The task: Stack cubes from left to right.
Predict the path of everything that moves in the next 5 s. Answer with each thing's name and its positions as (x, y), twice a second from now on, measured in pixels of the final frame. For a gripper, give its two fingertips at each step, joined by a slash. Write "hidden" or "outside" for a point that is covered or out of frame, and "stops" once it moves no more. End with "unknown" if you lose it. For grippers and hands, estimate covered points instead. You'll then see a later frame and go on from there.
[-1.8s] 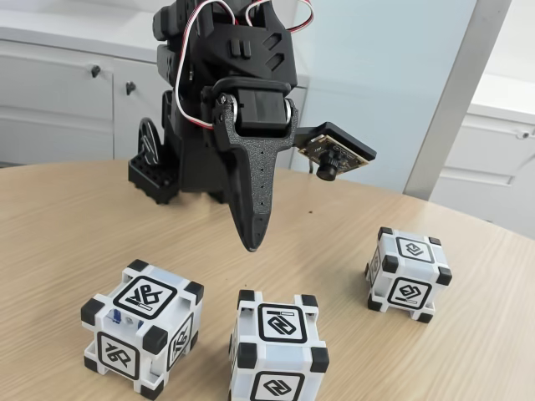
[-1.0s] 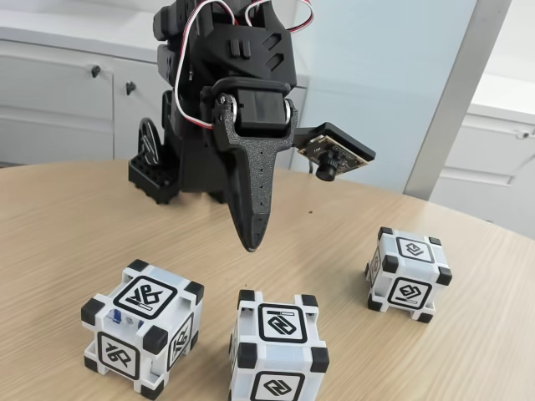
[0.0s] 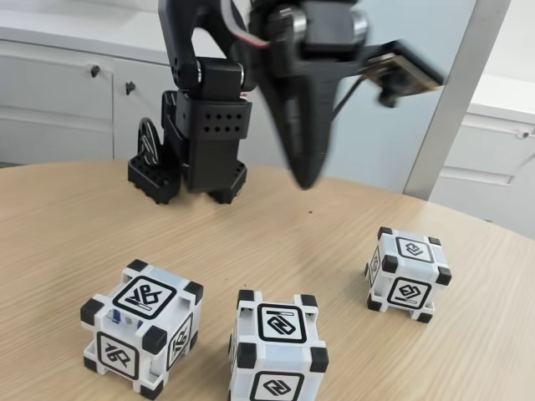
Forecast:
white cube with black corners and heart-like symbol: (408, 274) (408, 274) (408, 274) (410, 273) (414, 272) (411, 273) (409, 274) (398, 272) (385, 267) (385, 247) (297, 232)
black robot gripper: (302, 185)/(307, 188) (388, 159)/(474, 154) (375, 200)/(466, 208) (361, 227)/(446, 241) (364, 231)/(449, 246) (361, 229)/(448, 245) (367, 234)/(457, 249) (365, 255)/(452, 272) (347, 268)/(423, 294) (347, 249)/(427, 272) (267, 243)/(332, 262)

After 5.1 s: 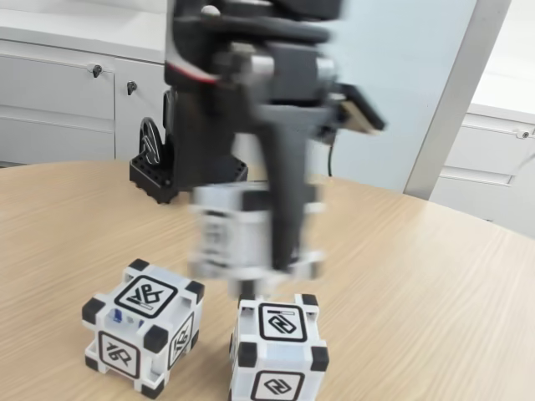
white cube with black corners and heart-like symbol: (256, 237) (177, 235) (176, 244) (150, 242) (146, 240) (142, 238) (140, 247) (138, 258) stops
black robot gripper: (232, 249)/(283, 271) (166, 252)/(192, 272) (166, 259)/(181, 283) (148, 259)/(150, 282) (146, 256)/(142, 281) (144, 254)/(134, 280) (142, 263)/(133, 293) (140, 266)/(140, 310) (142, 252)/(142, 306) (176, 167)/(241, 174) (260, 172)/(351, 166)

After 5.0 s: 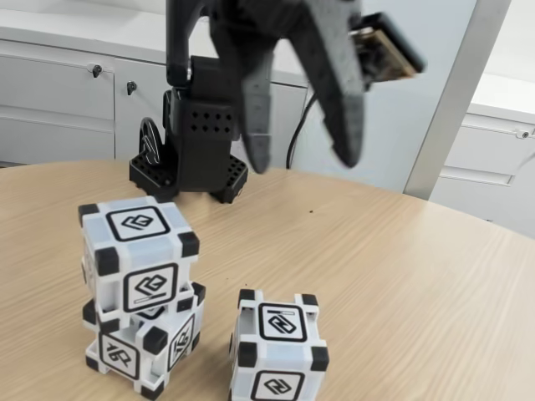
black robot gripper: (260, 172)/(351, 166) (258, 235)/(326, 272) (257, 297)/(300, 378) (287, 293)/(340, 370) (298, 291)/(348, 366) (284, 291)/(326, 368) (246, 300)/(261, 375) (238, 323)/(247, 386) (239, 350)/(250, 399) (240, 348)/(249, 399) (239, 344)/(240, 398)

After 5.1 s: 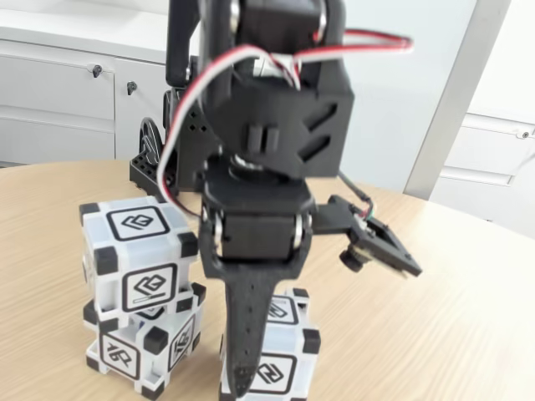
white cube with black corners and paperclip-like symbol: (268, 346) (316, 351) (310, 248) (304, 145) (282, 107) (174, 135) (173, 135) (166, 135) (137, 137) (131, 159) (155, 165)
black robot gripper: (238, 343)/(238, 398) (269, 346)/(275, 399) (259, 249)/(275, 284) (249, 152)/(276, 166) (234, 116)/(260, 123) (146, 144)/(135, 153) (145, 144)/(134, 153) (140, 143)/(128, 152) (114, 146)/(92, 155) (109, 168)/(82, 184) (131, 173)/(113, 190)

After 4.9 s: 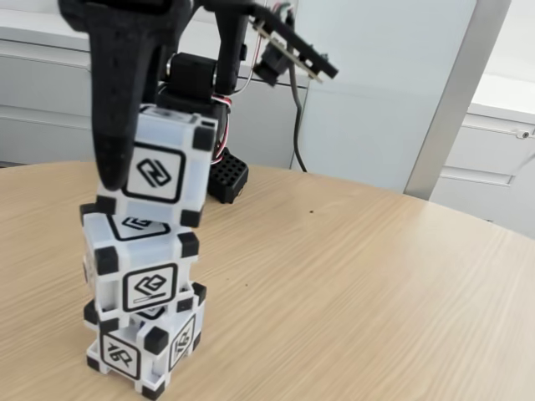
white cube with black corners and paperclip-like symbol: (155, 165) (155, 165) (150, 155) (137, 165) (117, 181) stops
black robot gripper: (131, 173)/(113, 190) (131, 173)/(113, 190) (128, 162)/(99, 176) (128, 162)/(98, 176) (125, 155)/(90, 170) (154, 100)/(150, 103) (181, 42)/(197, 40) outside outside (269, 171)/(275, 176) (256, 218)/(260, 223)

